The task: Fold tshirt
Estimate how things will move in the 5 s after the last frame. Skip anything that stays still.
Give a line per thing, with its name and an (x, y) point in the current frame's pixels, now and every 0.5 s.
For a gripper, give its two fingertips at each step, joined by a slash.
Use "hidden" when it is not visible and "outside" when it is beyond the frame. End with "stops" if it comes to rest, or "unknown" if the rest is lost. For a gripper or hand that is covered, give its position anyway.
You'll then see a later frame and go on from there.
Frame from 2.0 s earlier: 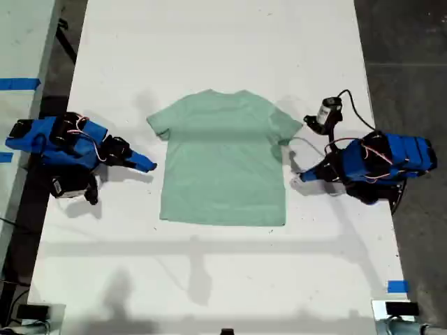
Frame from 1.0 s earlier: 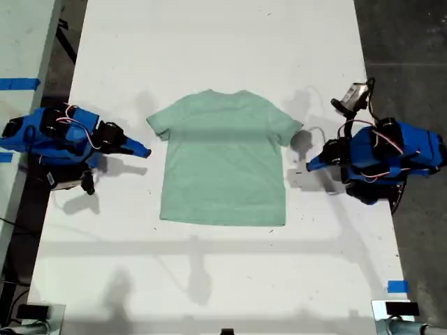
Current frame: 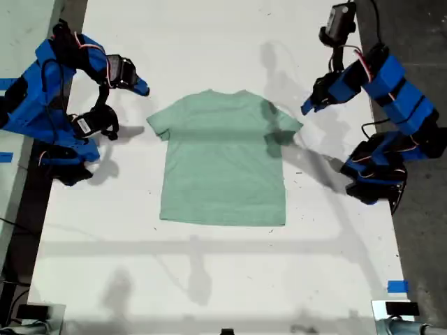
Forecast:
mint green t-shirt: (224, 158) (224, 158) (228, 157) (236, 154) (236, 154) (230, 156) (230, 156) (230, 156) (230, 156) (228, 155) (205, 142)
robot's left gripper: (146, 93)/(146, 93) (146, 93)/(146, 93) (148, 95)/(148, 95) (149, 97)/(149, 97) (150, 99)/(150, 99) (150, 100)/(150, 100) (151, 100)/(157, 101) (151, 97)/(165, 97) (160, 112)/(175, 114) (166, 114)/(171, 115) (147, 98)/(148, 98)
robot's right gripper: (314, 108)/(308, 109) (315, 109)/(298, 113) (307, 124)/(291, 128) (305, 123)/(304, 123) (295, 106)/(294, 106) (244, 121)/(243, 121) (250, 124)/(235, 129) (270, 123)/(258, 127) (274, 128)/(264, 133) (281, 131)/(271, 135) (285, 133)/(277, 136)

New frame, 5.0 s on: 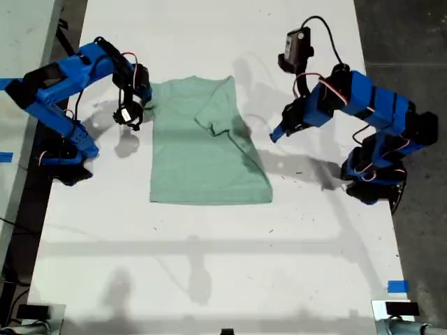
robot's left gripper: (147, 98)/(148, 98) (178, 97)/(178, 97) (208, 106)/(214, 107) (192, 98)/(208, 100) (163, 137)/(178, 140) (162, 153)/(171, 155) (160, 153)/(168, 154) (159, 151)/(168, 152) (160, 150)/(168, 151) (159, 152)/(171, 152) (144, 164)/(155, 166)
robot's right gripper: (285, 133)/(277, 136) (286, 134)/(278, 137) (292, 138)/(284, 141) (293, 143)/(286, 146) (286, 150)/(274, 156) (273, 162)/(260, 170) (271, 169)/(263, 173) (269, 167)/(268, 167) (243, 172)/(242, 172) (239, 178)/(223, 185) (256, 160)/(242, 168)

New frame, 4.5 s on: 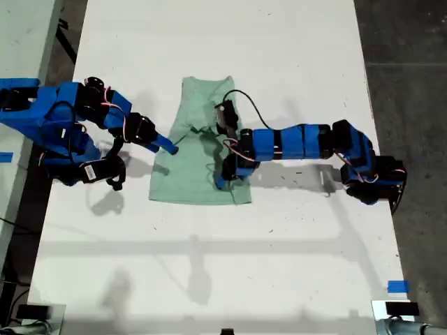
mint green t-shirt: (204, 143) (204, 143) (204, 143) (203, 144) (187, 148) (191, 148) (203, 146) stops
robot's left gripper: (159, 152)/(171, 152) (144, 164)/(155, 166) (145, 163)/(157, 163) (152, 164)/(161, 166) (142, 160)/(142, 160) (172, 166)/(172, 166) (175, 161)/(192, 164) (157, 164)/(172, 166) (156, 183)/(158, 183) (155, 192)/(158, 192) (161, 195)/(165, 196)
robot's right gripper: (239, 178)/(223, 185) (256, 160)/(242, 168) (260, 159)/(247, 166) (263, 160)/(251, 167) (266, 161)/(254, 167) (265, 161)/(254, 167) (265, 163)/(254, 169) (263, 169)/(252, 175) (250, 184)/(235, 191) (248, 191)/(233, 198) (248, 193)/(232, 200)

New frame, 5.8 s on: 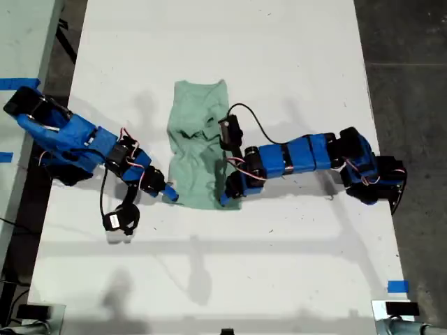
mint green t-shirt: (203, 146) (203, 146) (203, 145) (203, 151) (203, 159) (202, 153) (200, 138) (203, 131) stops
robot's left gripper: (160, 198)/(173, 200) (156, 195)/(169, 198) (167, 198)/(170, 199) (174, 202)/(174, 202) (172, 223)/(173, 223) (186, 164)/(186, 164) (171, 103)/(171, 103) (139, 69)/(157, 61) (148, 102)/(159, 96) (158, 140)/(159, 139) (153, 158)/(154, 158)
robot's right gripper: (243, 194)/(227, 201) (243, 194)/(227, 201) (243, 196)/(239, 197) (243, 196)/(242, 196) (247, 208)/(246, 208) (228, 163)/(227, 164) (216, 114)/(215, 114) (248, 70)/(240, 69) (297, 88)/(291, 87) (301, 157)/(301, 157) (302, 163)/(302, 163)

